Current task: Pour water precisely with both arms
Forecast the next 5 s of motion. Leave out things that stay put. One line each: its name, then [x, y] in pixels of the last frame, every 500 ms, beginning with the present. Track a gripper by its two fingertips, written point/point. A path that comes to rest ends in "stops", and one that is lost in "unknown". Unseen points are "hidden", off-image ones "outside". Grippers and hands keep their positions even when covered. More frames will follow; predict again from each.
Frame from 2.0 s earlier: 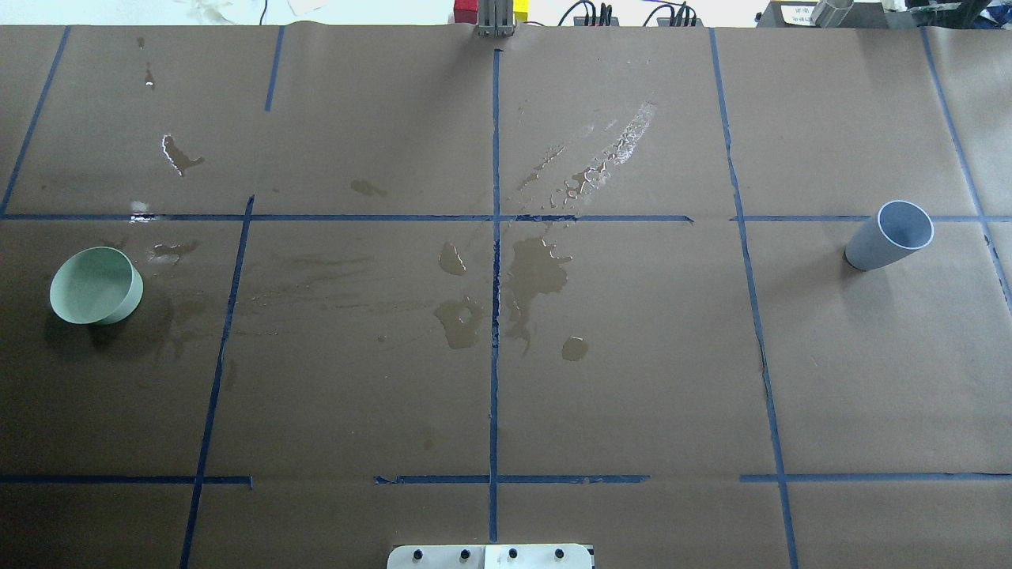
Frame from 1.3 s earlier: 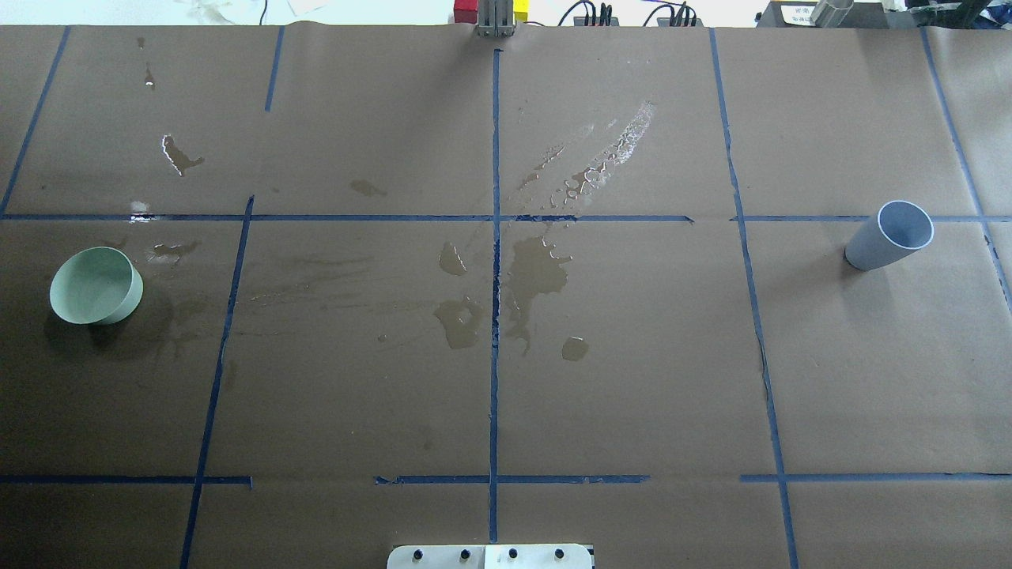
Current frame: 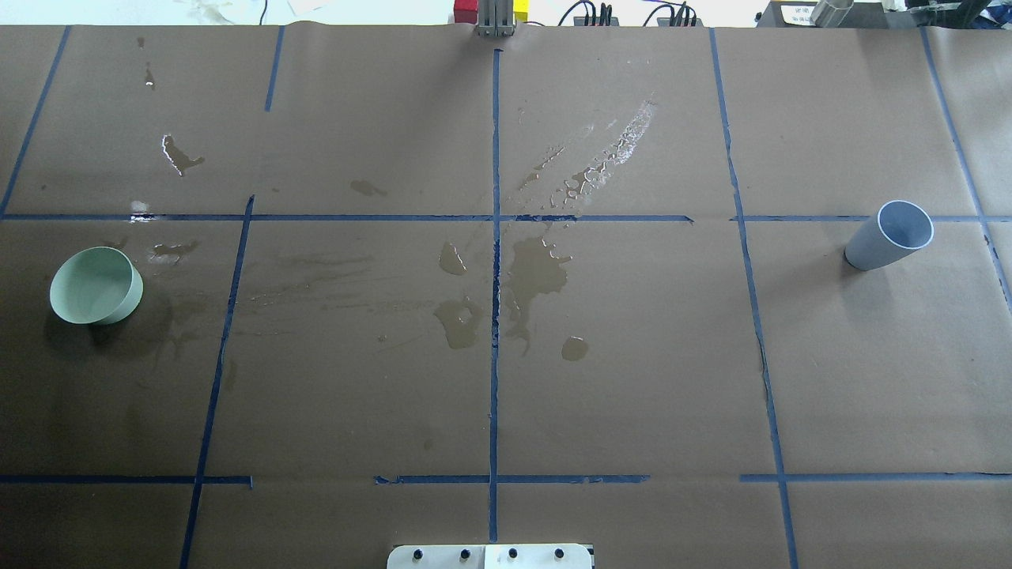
light green bowl: [96, 286] [96, 286] [98, 286] [101, 286] [137, 264] [244, 241] [374, 251] [462, 278] [485, 287] [493, 291] [493, 291]
robot's left gripper: outside outside/[41, 264] [16, 286]/[67, 284] [54, 293]/[72, 292] [100, 272]/[102, 272] [220, 250]/[222, 250] [342, 264]/[345, 264] [436, 295]/[437, 294] [456, 300]/[459, 299] [434, 308]/[478, 295] [385, 318]/[449, 307]

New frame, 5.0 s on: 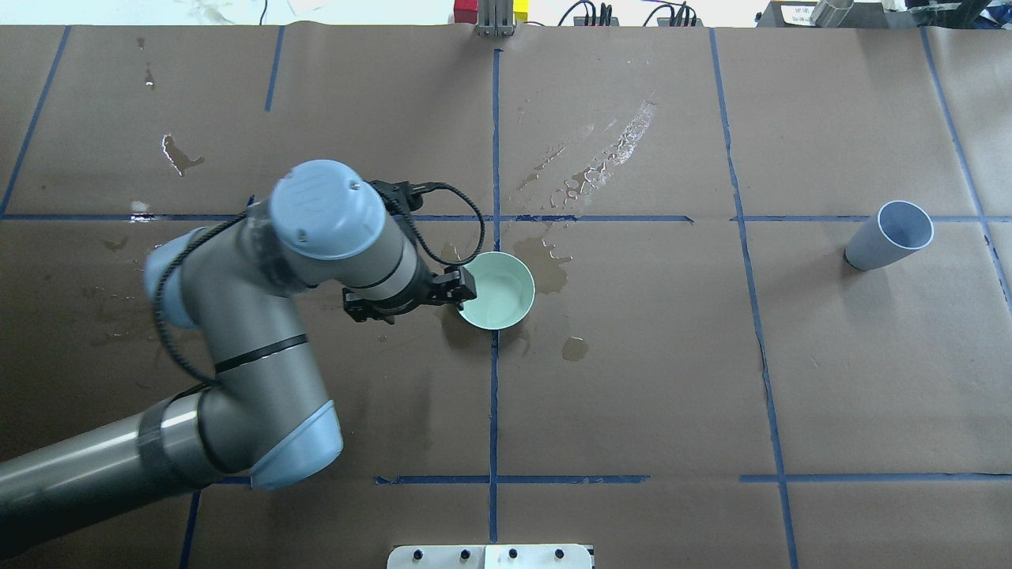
robot's left gripper: [383, 318]/[447, 307] [356, 325]/[421, 316] [345, 324]/[410, 315] stops
robot's right gripper: outside outside [962, 268]/outside [915, 293]/[975, 287] [915, 296]/[971, 288] [887, 292]/[945, 286] [861, 280]/[918, 275] [848, 266]/[905, 261] [840, 261]/[896, 256] [845, 255]/[903, 251] [852, 246]/[911, 243]

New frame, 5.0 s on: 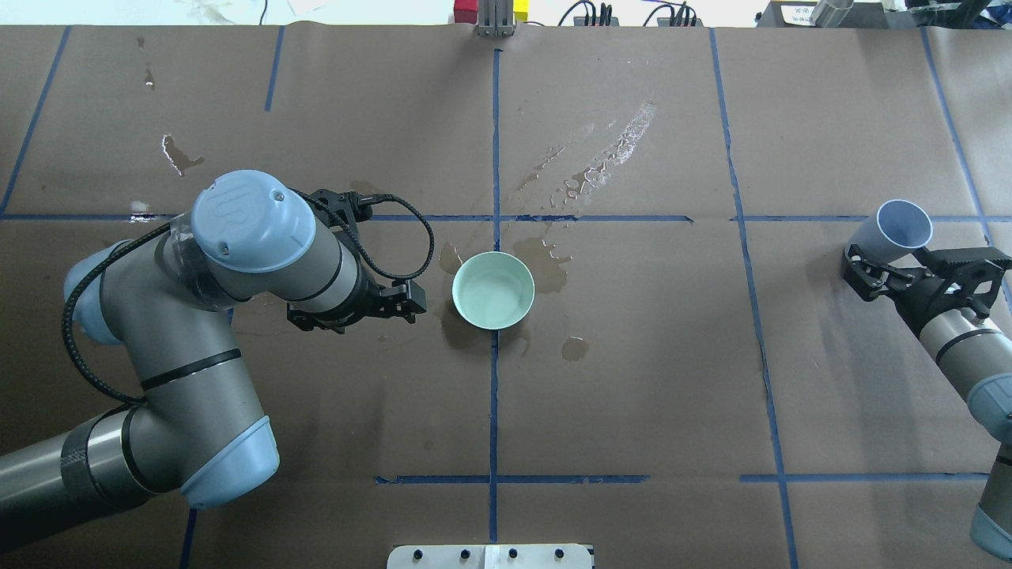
tall blue-grey cup: [887, 234] [887, 232] [889, 232] [887, 227] [874, 217] [839, 199] [775, 199] [694, 209] [613, 219] [580, 233] [572, 232]
robot's right gripper: [853, 246]/[911, 243] [847, 236]/[905, 234] [849, 231]/[907, 230] [850, 229]/[908, 228] [846, 220]/[896, 217] [811, 203]/[864, 192] [724, 204]/[775, 190] [635, 223]/[685, 206] [577, 236]/[626, 215] [564, 244]/[606, 217] [561, 240]/[592, 208]

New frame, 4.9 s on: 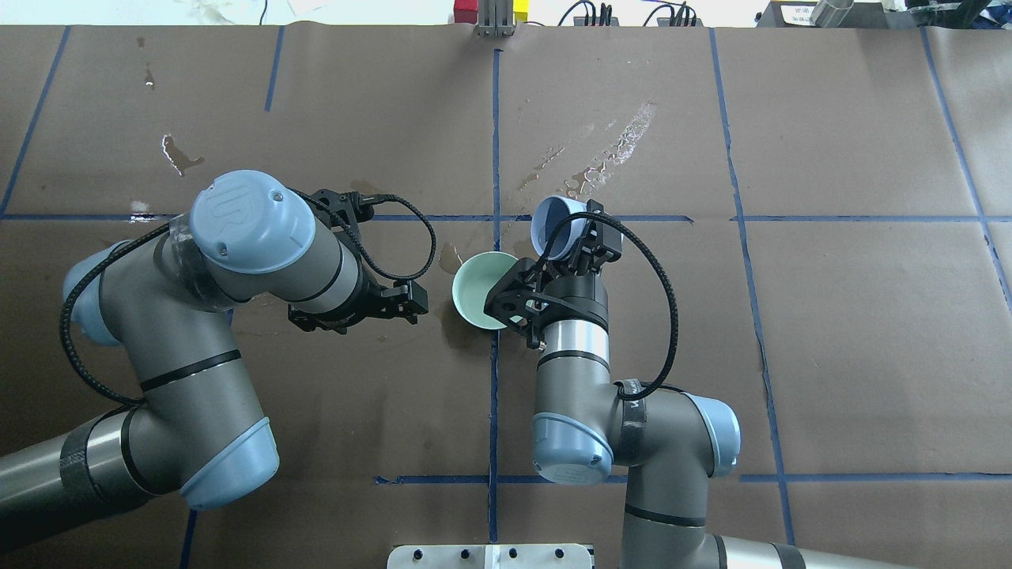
tall blue-grey cup: [572, 232] [571, 232] [571, 232] [571, 232] [571, 232] [571, 232] [571, 232] [571, 232] [571, 232] [554, 229] [550, 226]
robot's right gripper: [561, 240]/[595, 209] [559, 242]/[586, 209] [561, 244]/[582, 210] [561, 243]/[578, 208] [560, 244]/[578, 208] [561, 244]/[578, 208] [561, 244]/[578, 208] [561, 243]/[578, 208] [560, 243]/[578, 208] [549, 239]/[572, 203] [523, 236]/[568, 207]

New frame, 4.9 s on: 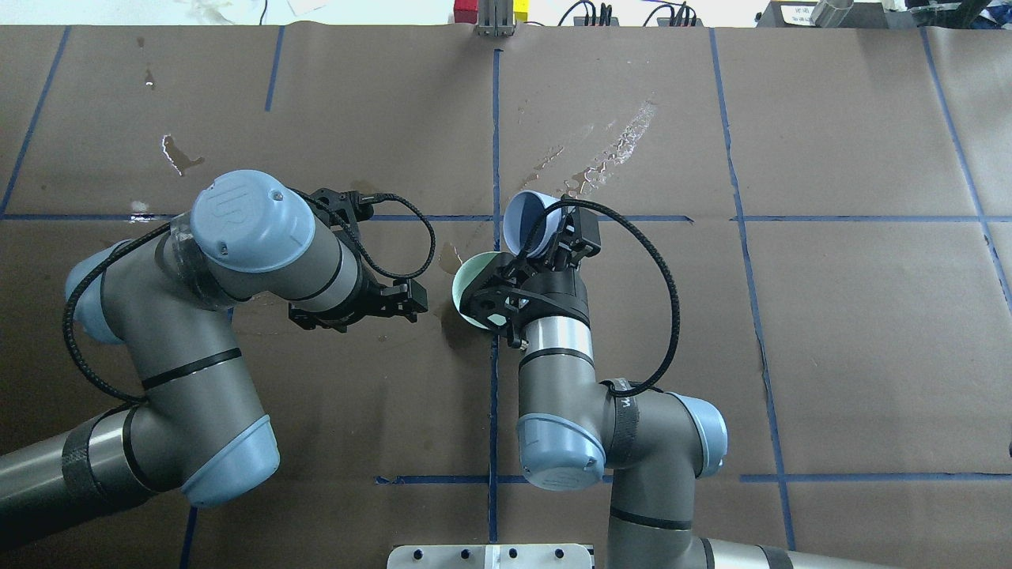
tall blue-grey cup: [547, 228] [556, 222] [609, 218] [749, 219] [854, 229] [902, 235] [913, 239] [917, 240] [910, 245] [905, 249] [898, 252]
robot's right gripper: [528, 238]/[567, 205] [521, 231]/[574, 214] [586, 233]/[638, 227] [711, 224]/[766, 222] [807, 230]/[860, 231] [854, 233]/[904, 234] [879, 237]/[930, 239] [877, 236]/[928, 238] [875, 237]/[927, 239] [870, 241]/[930, 243] [855, 254]/[913, 255]

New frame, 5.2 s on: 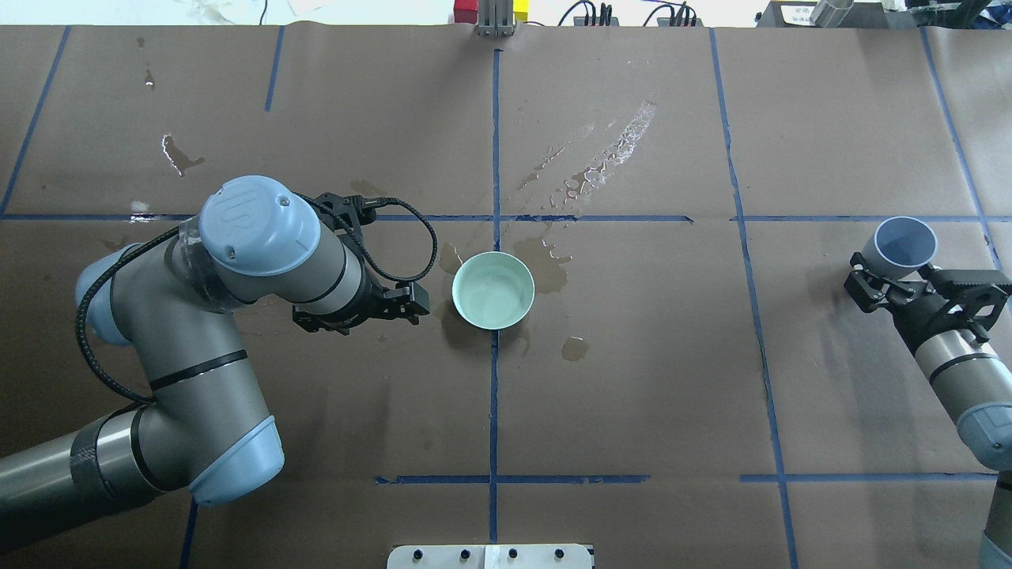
robot's left gripper: [348, 327]/[411, 318] [349, 327]/[413, 318] [351, 327]/[415, 318] [352, 327]/[416, 318] [352, 327]/[416, 318] [352, 327]/[416, 318] [351, 326]/[415, 317] [352, 326]/[415, 317] [351, 325]/[415, 316] [352, 325]/[416, 316] [381, 319]/[440, 304]
robot's right gripper: [849, 262]/[906, 262] [864, 284]/[920, 282] [898, 300]/[955, 297] [933, 317]/[990, 311] [953, 330]/[1009, 318] [1009, 322]/outside outside outside outside outside outside

